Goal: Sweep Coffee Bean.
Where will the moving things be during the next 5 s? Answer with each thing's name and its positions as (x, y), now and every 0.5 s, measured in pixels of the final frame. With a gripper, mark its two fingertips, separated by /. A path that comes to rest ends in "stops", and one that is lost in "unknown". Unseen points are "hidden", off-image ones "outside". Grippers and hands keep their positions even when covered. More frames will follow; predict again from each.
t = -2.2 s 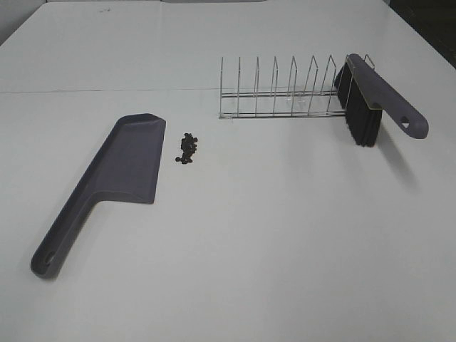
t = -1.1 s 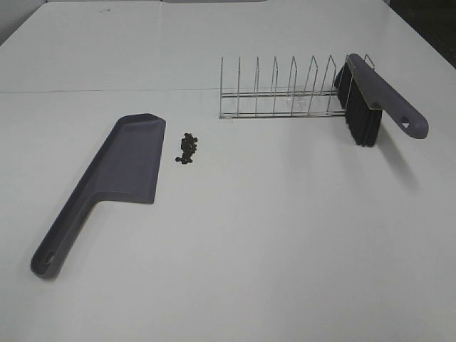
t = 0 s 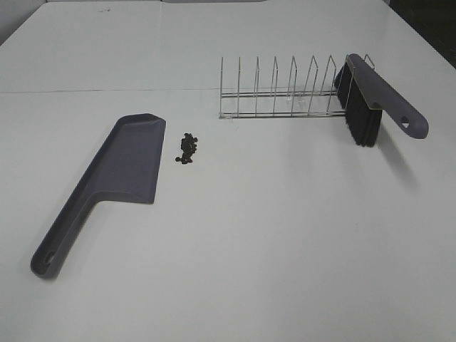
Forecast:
left gripper: outside outside outside outside outside outside outside outside (8, 180)/(55, 181) (27, 212)/(75, 212) (45, 216)/(84, 218)

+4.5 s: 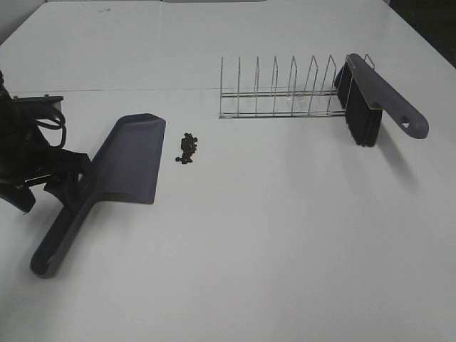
purple-gray dustpan: (108, 182) (108, 182) (108, 179) (102, 160) (96, 141) stops
left gripper: (26, 212)/(75, 212) (44, 215)/(84, 217) (58, 216)/(90, 220) (53, 199)/(84, 203) (49, 182)/(78, 186) stops
right gripper: outside outside outside outside outside outside (450, 128)/(455, 128) (401, 63)/(444, 61) (381, 58)/(421, 57) (364, 59)/(399, 58) (358, 81)/(392, 80)

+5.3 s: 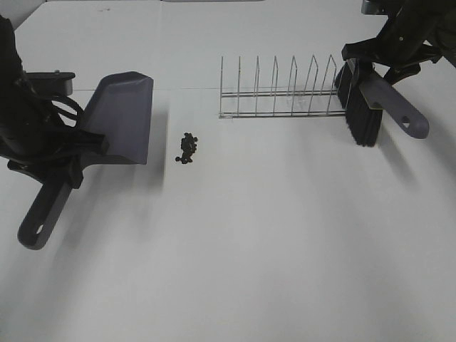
purple-gray dustpan: (96, 144) (96, 144) (96, 144) (95, 147) (89, 164) (104, 185) (115, 185) stops
hand brush with black bristles: (375, 101) (376, 101) (387, 78) (418, 25) (379, 24) (337, 67) (299, 136) (239, 163) (181, 160) (202, 110) (244, 90)
dark coffee beans: (187, 148) (187, 148) (187, 148) (187, 148) (187, 148) (187, 148) (187, 148) (187, 148) (132, 172) (122, 172) (122, 172)
left gripper: (47, 185)/(76, 188) (47, 185)/(76, 188) (47, 185)/(76, 188) (44, 187)/(74, 190) (36, 201)/(64, 205) (54, 220)/(81, 225) (69, 220)/(95, 225) stops
right gripper: (356, 87)/(385, 86) (358, 90)/(377, 88) (366, 68)/(388, 65) (396, 16)/(421, 9) (353, 18)/(378, 12) (312, 65)/(335, 58) (275, 134)/(297, 127) (215, 162)/(236, 155) (156, 155)/(179, 147) (175, 103)/(199, 95) (218, 83)/(241, 76)

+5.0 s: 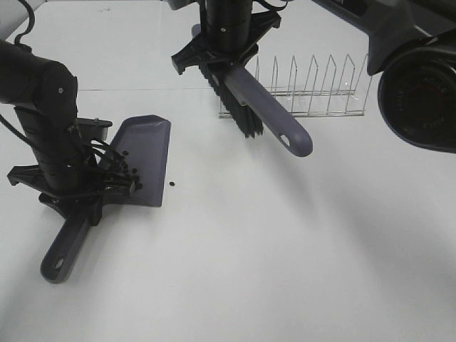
hand brush with black bristles: (244, 90) (236, 142) (194, 161) (183, 149) (239, 77) (313, 54) (378, 86) (395, 122) (393, 122) (403, 119) (400, 117)
right gripper: (218, 83)/(241, 76) (211, 137)/(233, 130) (169, 150)/(191, 144) (156, 133)/(179, 126) (211, 59)/(235, 52) (285, 40)/(310, 33) (350, 81)/(375, 75) (370, 121)/(392, 115) (368, 119)/(390, 113) (379, 115)/(400, 110) (376, 112)/(397, 107)

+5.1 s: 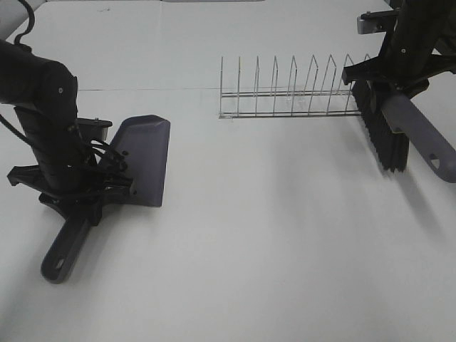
purple-gray dustpan: (115, 185) (115, 185) (115, 185) (115, 185) (115, 185) (121, 184) (150, 174) (148, 181) (145, 185) stops
hand brush with black bristles: (399, 117) (385, 113) (376, 104) (375, 103) (370, 105) stops
dark coffee beans: (117, 175) (117, 175) (117, 175) (117, 175) (117, 175) (121, 175) (148, 165) (147, 172) (145, 177) stops
left gripper: (69, 220)/(95, 225) (69, 220)/(95, 225) (69, 220)/(95, 225) (69, 220)/(95, 225) (69, 220)/(95, 225) (76, 220)/(102, 225) (108, 213)/(134, 217) (105, 218)/(132, 222) (85, 211)/(127, 214) (5, 144)/(57, 146) outside
right gripper: (375, 112)/(396, 107) (364, 107)/(385, 102) (357, 98)/(377, 94) (355, 97)/(376, 93) (345, 90)/(388, 90) (356, 50)/(406, 44) (344, 82)/(397, 75) (330, 123)/(388, 106) (361, 177)/(421, 155) (443, 249)/(454, 230) outside

